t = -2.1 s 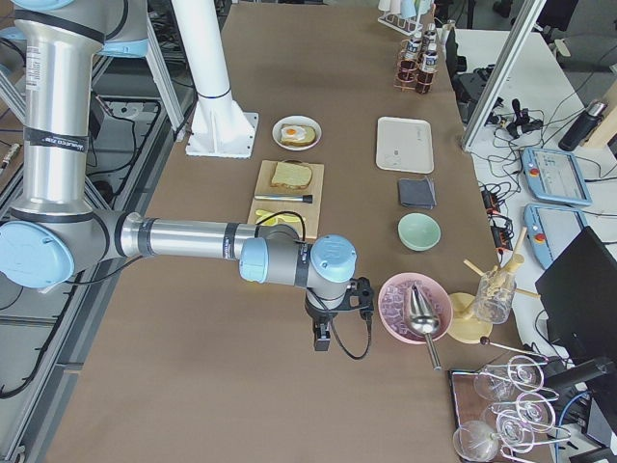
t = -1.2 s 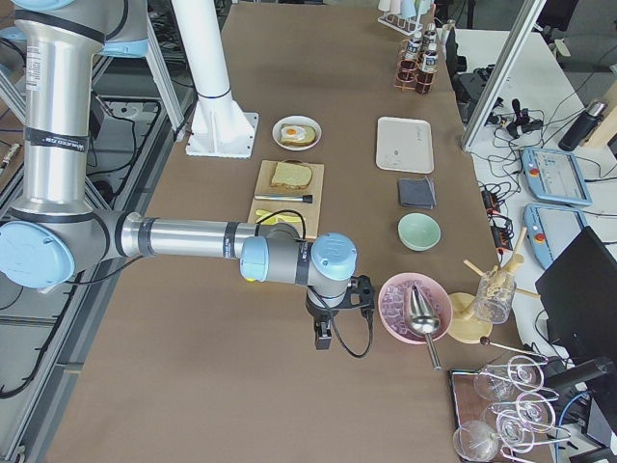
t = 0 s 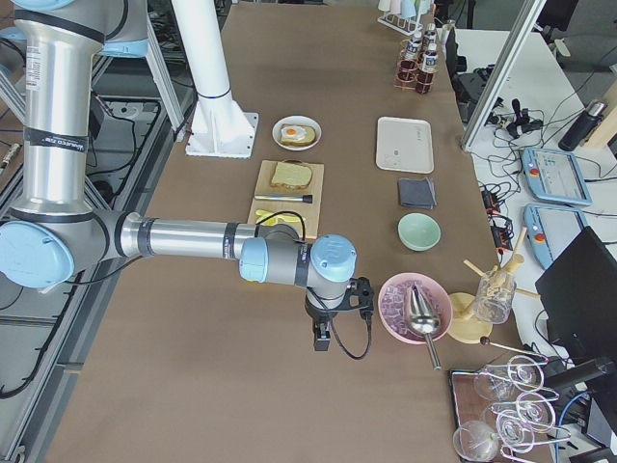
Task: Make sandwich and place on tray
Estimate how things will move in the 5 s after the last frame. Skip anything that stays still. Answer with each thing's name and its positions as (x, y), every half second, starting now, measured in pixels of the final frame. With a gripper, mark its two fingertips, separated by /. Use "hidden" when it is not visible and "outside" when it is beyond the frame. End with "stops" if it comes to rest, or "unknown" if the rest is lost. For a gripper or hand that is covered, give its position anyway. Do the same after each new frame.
robot's left gripper: outside outside outside outside (350, 11)/(346, 13) (345, 27)/(341, 30) (339, 48)/(336, 52) (335, 61)/(333, 65) stops
robot's right gripper: (316, 309)/(318, 344) (319, 305)/(322, 339) (327, 291)/(333, 324) (332, 272)/(340, 305) (334, 238)/(339, 267) (331, 187)/(330, 211) (321, 162)/(318, 184) (309, 164)/(306, 181) (303, 169)/(300, 185) (299, 174)/(296, 190) (297, 177)/(294, 193)

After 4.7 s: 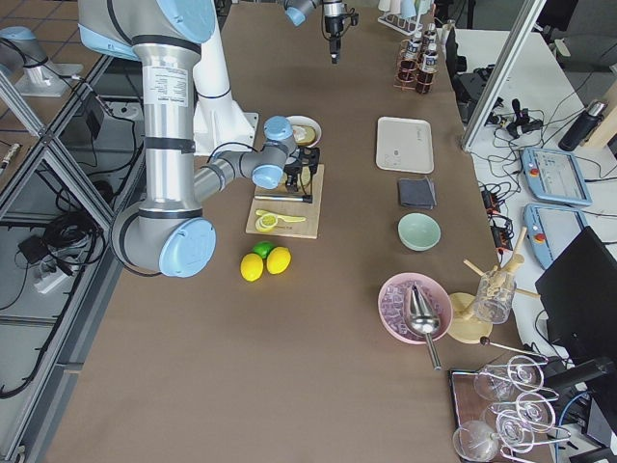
plain bread slice: (291, 176) (291, 176) (291, 175) (290, 172) (292, 160) (296, 144) (296, 133) (292, 126) (294, 127) stops
robot's right gripper: (299, 175)/(295, 192) (297, 178)/(294, 193) (297, 178)/(295, 189) (297, 182)/(296, 184) (300, 169)/(299, 170) (303, 150)/(302, 152) (300, 135)/(300, 137) (292, 126)/(292, 128) (295, 129)/(295, 130) (299, 131)/(299, 132) (300, 133)/(300, 134)

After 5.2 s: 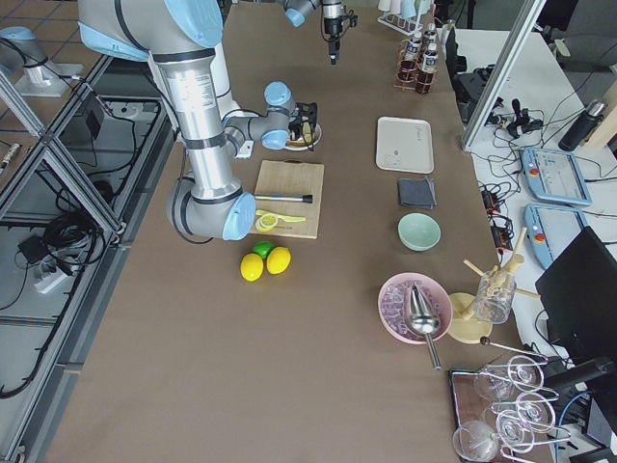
robot's left gripper: (335, 64)/(332, 69) (335, 65)/(332, 69) (334, 67)/(331, 71) (327, 79)/(325, 82) (319, 91)/(317, 95) (315, 96)/(313, 102) (303, 110)/(300, 117) (302, 113)/(299, 120) (301, 117)/(299, 122) (299, 121)/(297, 124) (298, 123)/(298, 123)
robot's right gripper: (300, 134)/(300, 135) (303, 126)/(302, 139) (321, 123)/(318, 144) (342, 150)/(339, 171) (332, 213)/(332, 237) (312, 279)/(316, 308) (295, 308)/(298, 341) (293, 313)/(296, 347) stops

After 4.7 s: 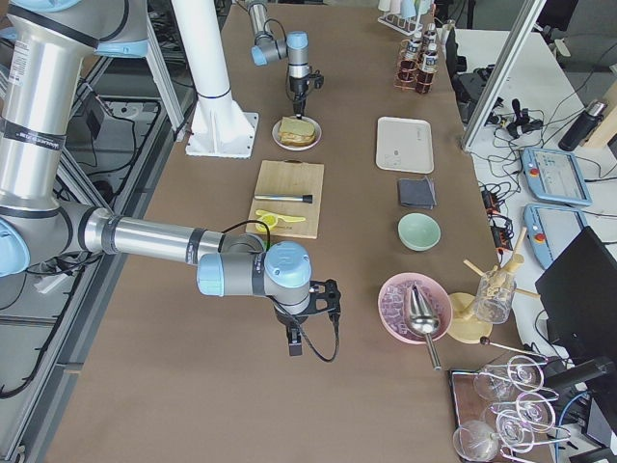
plain bread slice: (297, 128) (305, 124) (314, 120) (326, 118) (342, 119) (367, 123) (392, 128) (410, 132) (411, 135) stops
white round plate: (297, 133) (305, 129) (313, 125) (325, 124) (341, 124) (366, 128) (391, 132) (409, 136) (410, 138) stops
bread slice with fried egg: (298, 135) (306, 131) (314, 127) (326, 126) (342, 126) (367, 131) (392, 135) (410, 138) stops
robot's left gripper: (299, 122)/(297, 125) (298, 123)/(298, 123) (309, 116)/(309, 116) (334, 113)/(334, 113) (366, 112)/(366, 112) (386, 117)/(386, 117) (395, 123)/(395, 123) (401, 123)/(401, 123) (402, 119)/(405, 124) (398, 108)/(403, 115) (369, 82)/(370, 87)
robot's right gripper: (293, 314)/(296, 348) (293, 314)/(296, 348) (292, 314)/(295, 349) (291, 319)/(293, 353) (291, 322)/(293, 356) (290, 324)/(291, 359) stops

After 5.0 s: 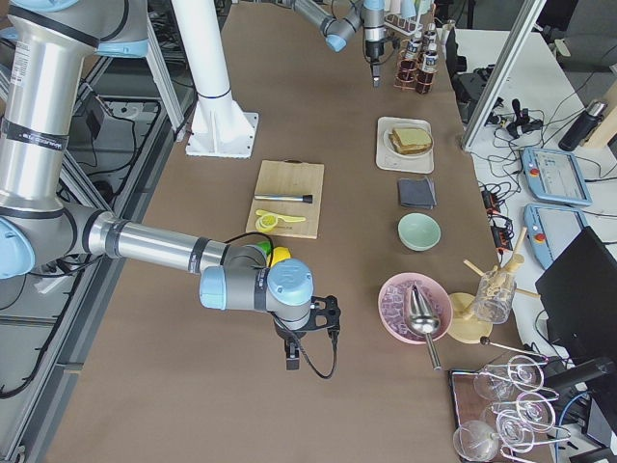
robot's left gripper: (371, 85)/(372, 90) (359, 37)/(355, 43) outside/(353, 3) outside outside outside stops
robot's right gripper: (292, 326)/(293, 361) (299, 323)/(301, 358) (311, 318)/(313, 353) (320, 314)/(322, 348) (318, 314)/(320, 349) (318, 314)/(320, 348) (320, 312)/(322, 346) stops

